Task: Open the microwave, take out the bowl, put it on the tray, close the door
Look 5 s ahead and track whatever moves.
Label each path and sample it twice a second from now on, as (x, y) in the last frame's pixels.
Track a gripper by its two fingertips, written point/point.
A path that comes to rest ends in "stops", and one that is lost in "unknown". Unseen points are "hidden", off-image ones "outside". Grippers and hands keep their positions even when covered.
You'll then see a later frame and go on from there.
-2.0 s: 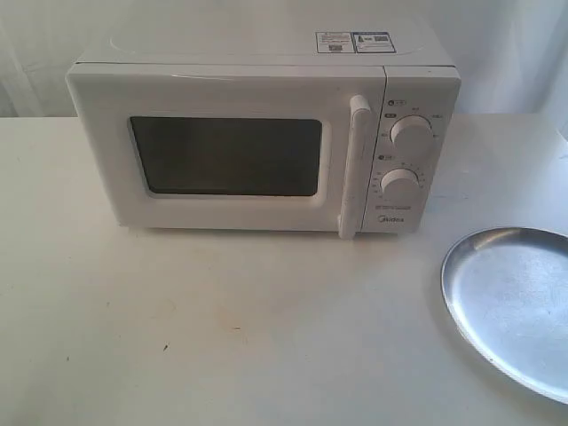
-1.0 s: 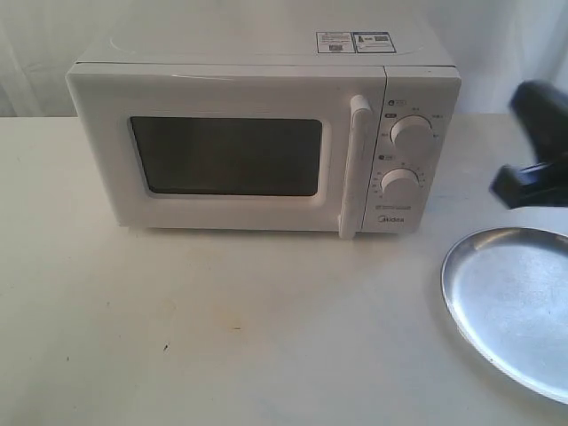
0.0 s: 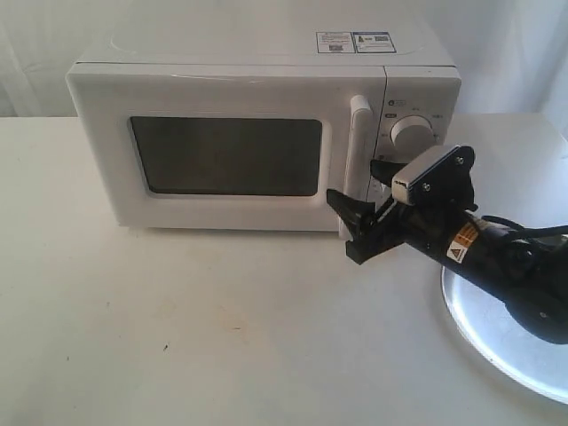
white microwave door: (231, 149) (229, 155) (224, 170) (222, 178) (223, 176) (220, 179) (219, 181) (136, 233) (57, 254) stops
cream ceramic bowl: hidden hidden hidden hidden hidden hidden hidden (244, 153) (244, 153) (255, 157) (284, 167)
robot's right gripper: (338, 189)/(379, 161) (328, 181)/(341, 171) (294, 264)/(297, 255) (310, 275)/(315, 267) (327, 304)/(344, 278) (389, 256)/(393, 253) (406, 168)/(406, 167) (313, 217)/(313, 217) (278, 139)/(280, 138) (225, 166)/(257, 137) (223, 171)/(226, 168)

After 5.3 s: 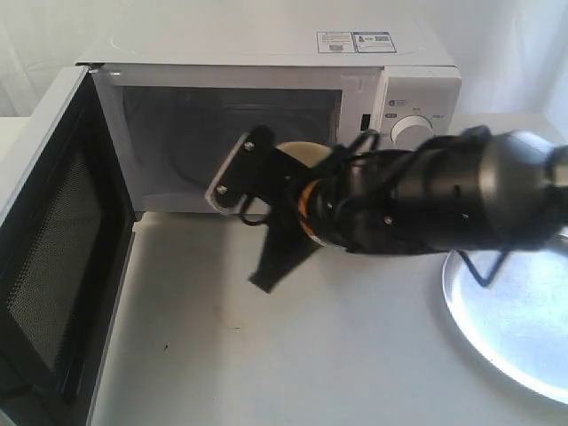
white microwave door: (57, 255) (56, 255) (56, 255) (56, 255) (57, 255) (64, 255) (177, 196) (228, 159) (231, 149) stops
cream ceramic bowl: (301, 173) hidden hidden hidden hidden hidden (527, 274) stops
robot's right gripper: (272, 211)/(275, 208) (482, 274)/(486, 271) (465, 283)/(489, 265) (327, 234)/(330, 232) outside outside (188, 57)/(188, 57) (309, 136)/(309, 135) (326, 143)/(327, 143) (445, 147)/(445, 147) (507, 193)/(507, 193)

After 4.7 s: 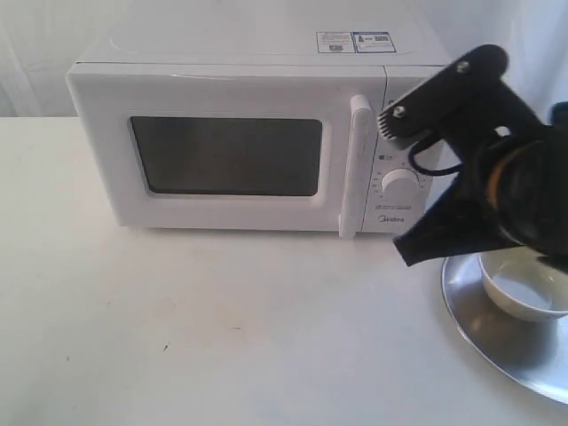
robot's right gripper: (485, 189)/(485, 189) (512, 189)/(512, 189) outside outside outside outside outside outside stops

